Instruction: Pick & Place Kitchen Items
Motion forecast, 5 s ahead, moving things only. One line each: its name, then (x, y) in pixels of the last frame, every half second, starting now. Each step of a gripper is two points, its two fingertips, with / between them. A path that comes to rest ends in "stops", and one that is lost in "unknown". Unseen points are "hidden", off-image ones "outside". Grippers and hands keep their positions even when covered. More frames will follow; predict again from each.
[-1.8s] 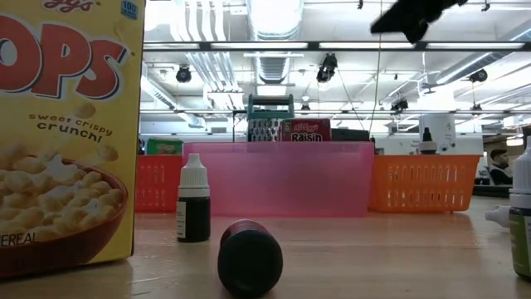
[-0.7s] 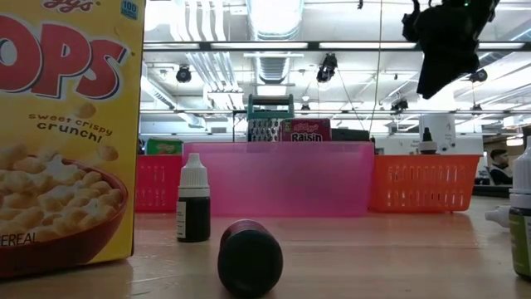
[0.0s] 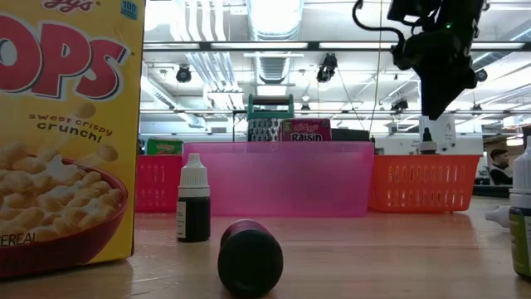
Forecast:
dark dropper bottle with white collar and black bulb: (427, 167) (427, 167) (427, 167) (427, 167) (427, 167) (427, 167) (428, 167) (429, 166) (425, 160) (404, 129) (382, 98)
robot's right gripper: (426, 116)/(432, 120) (423, 125)/(430, 127) (420, 130)/(426, 132) (421, 130)/(427, 133) (420, 135)/(426, 137) (423, 140)/(427, 142) (424, 141)/(426, 141) (424, 141)/(426, 141) (424, 138)/(426, 139) (398, 107)/(400, 109) (385, 73)/(386, 75)

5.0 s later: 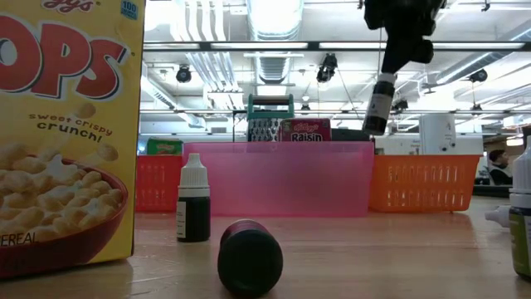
dark dropper bottle with white collar and black bulb: (382, 98) (377, 111) (368, 129) (361, 150) (359, 157) (362, 158) stops
robot's right gripper: (385, 73)/(386, 75) (380, 83)/(380, 85) (365, 104)/(365, 105) (356, 123)/(357, 124) (351, 132)/(352, 133) (354, 129)/(355, 132) (354, 91)/(355, 95) (392, 81)/(394, 82) (398, 88)/(402, 89) (450, 116)/(451, 117) (529, 83)/(521, 90)

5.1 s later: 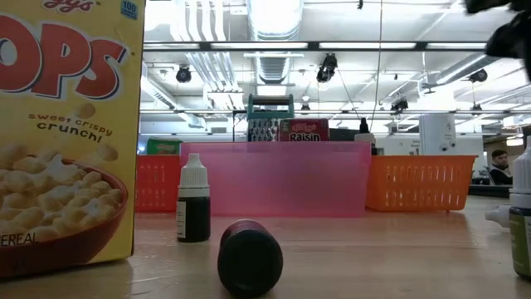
orange taco mix pouch: hidden hidden hidden hidden hidden (465, 56) hidden hidden (355, 1) hidden hidden
robot's left gripper: (134, 69)/(116, 59) (134, 69)/(116, 59) (134, 69)/(116, 59) (134, 69)/(116, 59) (134, 69)/(116, 59) (134, 69)/(116, 59) (134, 69)/(116, 59) (135, 61)/(118, 53) (133, 13)/outside (136, 29)/outside (154, 14)/outside

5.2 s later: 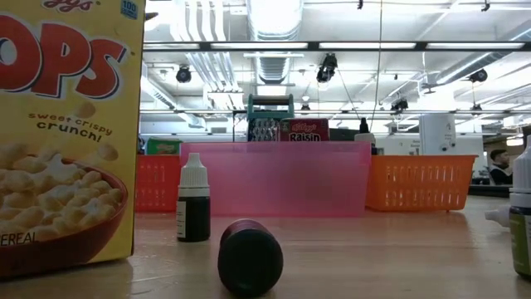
orange taco mix pouch: hidden hidden hidden hidden hidden hidden hidden hidden (233, 6) (207, 33) (182, 61)
robot's left gripper: (170, 9)/outside outside (229, 10)/outside outside outside outside outside outside outside (195, 4)/(195, 4) (181, 30)/(181, 30)
robot's right gripper: outside outside outside outside outside outside outside outside outside (405, 15)/(406, 16) (428, 35)/(428, 35)

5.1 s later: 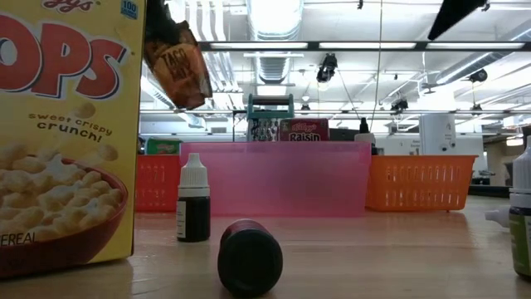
orange taco mix pouch: (177, 66) (173, 96) (170, 125) (172, 136) (168, 147) (165, 156) stops
robot's left gripper: (181, 29)/(181, 29) (179, 68)/(179, 68) (181, 93)/(181, 93) (181, 103)/(181, 103) (171, 125)/(171, 125) (179, 123)/(176, 121) (173, 96)/(169, 91) (181, 50)/(180, 43) (173, 24)/(177, 20) (158, 13)/(163, 11) (150, 39)/(156, 40)
robot's right gripper: (432, 41)/(432, 41) (441, 68)/(441, 68) (443, 78)/(443, 78) (441, 77)/(441, 77) (440, 76)/(440, 76) stops

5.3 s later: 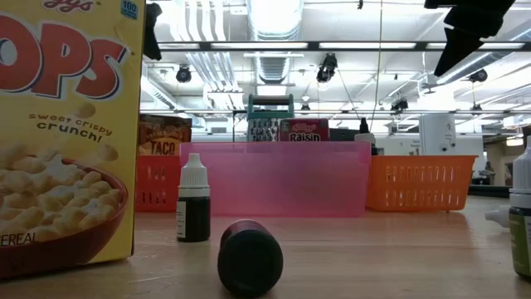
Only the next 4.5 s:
robot's left gripper: (156, 44)/(162, 46) (162, 90)/(169, 90) (154, 107)/(160, 107) (157, 117)/(163, 118) (158, 128)/(161, 129) (156, 130)/(160, 131) (158, 143)/(161, 144) (159, 145)/(161, 147) (156, 144)/(157, 145) (152, 139)/(153, 140)

